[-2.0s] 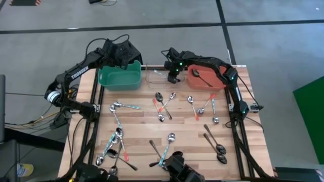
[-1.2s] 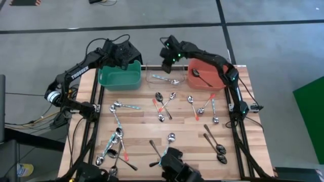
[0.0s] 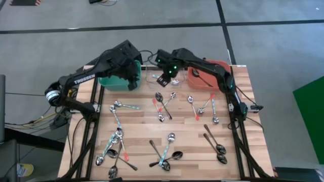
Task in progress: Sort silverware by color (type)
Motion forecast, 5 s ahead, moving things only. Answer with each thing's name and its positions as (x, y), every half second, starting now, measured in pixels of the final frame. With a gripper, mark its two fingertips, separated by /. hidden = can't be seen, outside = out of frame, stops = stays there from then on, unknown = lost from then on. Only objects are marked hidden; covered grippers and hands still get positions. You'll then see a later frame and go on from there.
red-handled spoon: (158, 111) (158, 111) (158, 111) (158, 111) (158, 111) (158, 111) (159, 110) (160, 107) hidden (137, 68) hidden
robot's left gripper: (139, 77)/(140, 80) (148, 84)/(147, 87) (155, 95)/(153, 98) (159, 104)/(157, 106) (158, 106)/(156, 108) (158, 107)/(156, 110) (156, 109)/(156, 110) (155, 107)/(155, 107) (153, 95)/(153, 95) (137, 71)/(137, 71) (126, 70)/(126, 70)
robot's right gripper: (165, 81)/(168, 78) (173, 83)/(176, 79) (181, 67)/(186, 64) (184, 63)/(189, 60) stops

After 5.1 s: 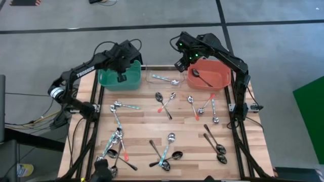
robot's left gripper: (125, 70)/(125, 70) (122, 74)/(122, 74) (123, 78)/(123, 78) (123, 76)/(124, 77) (124, 66)/(125, 69) (126, 58)/(127, 61) (129, 60)/(130, 63) (131, 61)/(132, 64) stops
robot's right gripper: (184, 65)/(188, 62) (184, 65)/(188, 62) (183, 65)/(187, 61) (183, 65)/(187, 61) (182, 67)/(186, 63) (170, 76)/(175, 73) (159, 87)/(163, 84) (158, 94)/(162, 92) (156, 103)/(160, 101) (158, 106)/(162, 103) (159, 106)/(163, 103)

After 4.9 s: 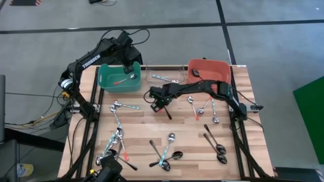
black spoon: (163, 105) (163, 105) (164, 105) (165, 105) (166, 105) (164, 105) (164, 104) (164, 98) (171, 78) (190, 64) (201, 59)
robot's right gripper: (159, 106)/(163, 103) (160, 103)/(164, 101) (160, 104)/(164, 102) (161, 105)/(164, 102) (162, 104)/(163, 104) (161, 104)/(161, 104) (159, 104)/(159, 104) (159, 97)/(159, 97) (168, 75)/(168, 75) (188, 55)/(188, 55) (197, 54)/(197, 54)

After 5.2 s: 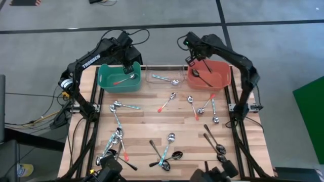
black spoon: (204, 60) (205, 72) (207, 75) (208, 78) stops
robot's left gripper: (130, 62)/(132, 65) (131, 63)/(132, 66) (131, 63)/(132, 66) (131, 63)/(133, 66) (127, 80)/(128, 82) (127, 91)/(127, 94) (128, 87)/(128, 90) (127, 99)/(127, 102) (127, 103)/(126, 106) (125, 99)/(124, 102) (119, 100)/(119, 103)
robot's right gripper: (200, 57)/(200, 57) (201, 70)/(201, 69) (204, 74)/(205, 73) (204, 75)/(206, 73) (204, 72)/(206, 70) (202, 64)/(205, 62) stops

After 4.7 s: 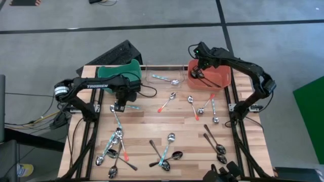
blue-handled spoon: (126, 106) (126, 106) (126, 106) (126, 106) (126, 106) (127, 106) (129, 104) (136, 95) (147, 78) (158, 71) (160, 75)
robot's left gripper: (123, 101)/(122, 104) (118, 98)/(118, 101) (123, 102)/(122, 106) (130, 105)/(129, 108) (133, 106)/(132, 109) (133, 110)/(132, 112) (135, 109)/(135, 109) (138, 102)/(138, 102) (158, 74)/(158, 75) (167, 65)/(167, 66) (166, 75)/(166, 75)

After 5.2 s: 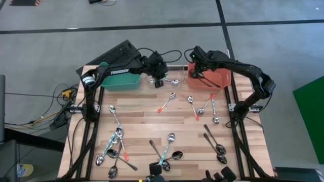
robot's left gripper: (166, 75)/(166, 76) (165, 75)/(166, 77) (159, 65)/(160, 67) (141, 62)/(142, 65) (138, 63)/(139, 66) (139, 64)/(140, 66) (139, 63)/(140, 66) (139, 64)/(140, 66) (139, 64)/(140, 66) (138, 64)/(140, 67) (137, 67)/(138, 69)
robot's right gripper: (198, 68)/(200, 66) (197, 72)/(199, 70) (195, 78)/(197, 75) (189, 90)/(191, 88) (202, 111)/(204, 108) (209, 130)/(212, 128) (214, 138)/(217, 136) (216, 139)/(218, 137) (212, 141)/(214, 139) stops

